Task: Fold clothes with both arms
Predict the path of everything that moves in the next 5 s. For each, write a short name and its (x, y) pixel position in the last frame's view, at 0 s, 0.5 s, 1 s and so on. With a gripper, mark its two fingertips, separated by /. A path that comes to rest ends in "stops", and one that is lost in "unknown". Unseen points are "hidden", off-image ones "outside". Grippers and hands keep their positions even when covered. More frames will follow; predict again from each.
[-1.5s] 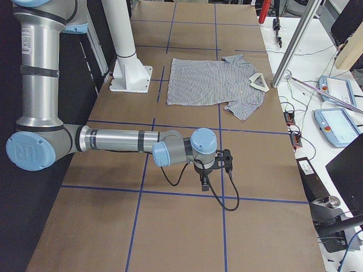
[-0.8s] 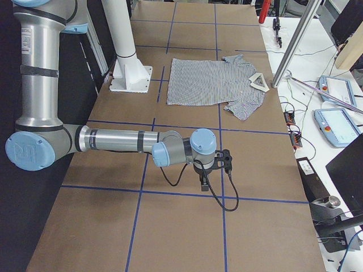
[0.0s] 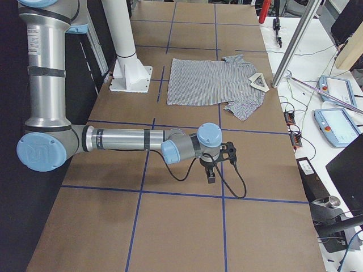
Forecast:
robot's right gripper: (207, 161)/(210, 179) (225, 129)/(226, 145) (241, 109)/(240, 121) (244, 110)/(242, 119) (244, 114)/(243, 121) (244, 116)/(243, 122) (244, 119)/(244, 119) (240, 98)/(240, 98) (240, 91)/(240, 91) (244, 92)/(244, 92) (245, 83)/(244, 90)

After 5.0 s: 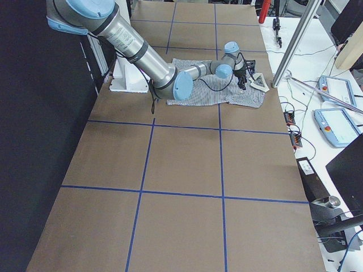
robot's left gripper: outside (222, 4)/(219, 6) (233, 28)/(231, 32) (239, 44)/(237, 48) (240, 51)/(238, 54) (242, 53)/(240, 56) (242, 54)/(240, 57) (241, 56)/(241, 57) (241, 52)/(241, 52) (237, 62)/(237, 62) (241, 65)/(241, 66)
robot's right gripper: (245, 84)/(244, 90) (235, 76)/(233, 87) (229, 80)/(227, 93) (225, 83)/(224, 96) (225, 84)/(223, 97) (225, 85)/(223, 98) (225, 86)/(223, 99) (225, 86)/(223, 100) (225, 87)/(223, 100) (224, 90)/(223, 103) (224, 95)/(223, 109)

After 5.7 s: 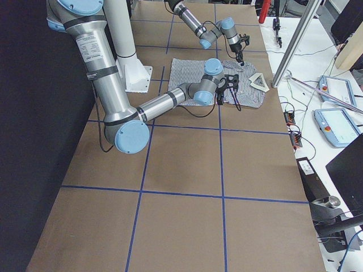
robot's left gripper: (243, 66)/(243, 66) (233, 61)/(232, 64) (214, 50)/(212, 51) (211, 48)/(209, 49) (211, 48)/(209, 49) (211, 47)/(210, 49) (205, 45)/(204, 46) (180, 51)/(180, 53) (171, 57)/(172, 60) stops
robot's right gripper: (223, 89)/(222, 103) (210, 80)/(207, 93) (187, 77)/(182, 88) (176, 91)/(170, 99) (172, 99)/(167, 105) (169, 103)/(168, 104) (167, 99)/(167, 100) stops

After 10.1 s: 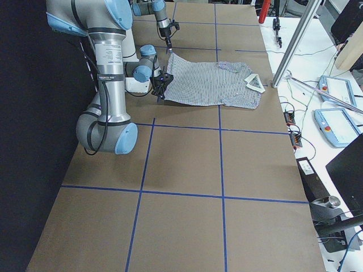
robot's left gripper: (172, 54)/(172, 54) (158, 50)/(158, 50) (161, 48)/(161, 49) (189, 49)/(189, 49) (211, 50)/(211, 50) (219, 56)/(219, 56) (222, 58)/(222, 58) (223, 59)/(223, 59) (224, 59)/(224, 60) (221, 56)/(222, 57) (220, 55)/(221, 56)
robot's right gripper: (164, 99)/(163, 99) (153, 96)/(153, 96) (159, 92)/(159, 92) (189, 93)/(189, 93) (217, 98)/(216, 98) (233, 102)/(232, 102) (235, 104)/(235, 104) (236, 105)/(236, 105) (236, 102)/(235, 102) (224, 94)/(222, 99) (206, 95)/(201, 102)

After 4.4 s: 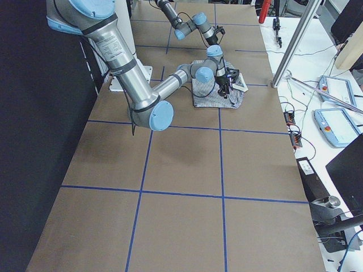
striped polo shirt: (218, 84) (218, 84) (218, 84) (218, 84) (218, 84) (213, 87) (204, 90) (189, 94) (177, 96) stops
robot's left gripper: (222, 56)/(223, 58) (220, 55)/(221, 56) (220, 54)/(221, 56) (220, 54)/(221, 56) (220, 54)/(221, 55) (220, 54)/(221, 55) (219, 53)/(220, 54) (212, 52)/(213, 52) (197, 55)/(199, 56) (185, 62)/(187, 65) (183, 63)/(184, 66)
robot's right gripper: (227, 94)/(225, 99) (208, 95)/(204, 101) (201, 100)/(196, 105) (200, 102)/(196, 107) (200, 103)/(197, 107) (197, 104)/(197, 104) (173, 97)/(173, 97) (145, 93)/(144, 94) (156, 88)/(149, 94) (175, 83)/(165, 92) (177, 84)/(167, 92)

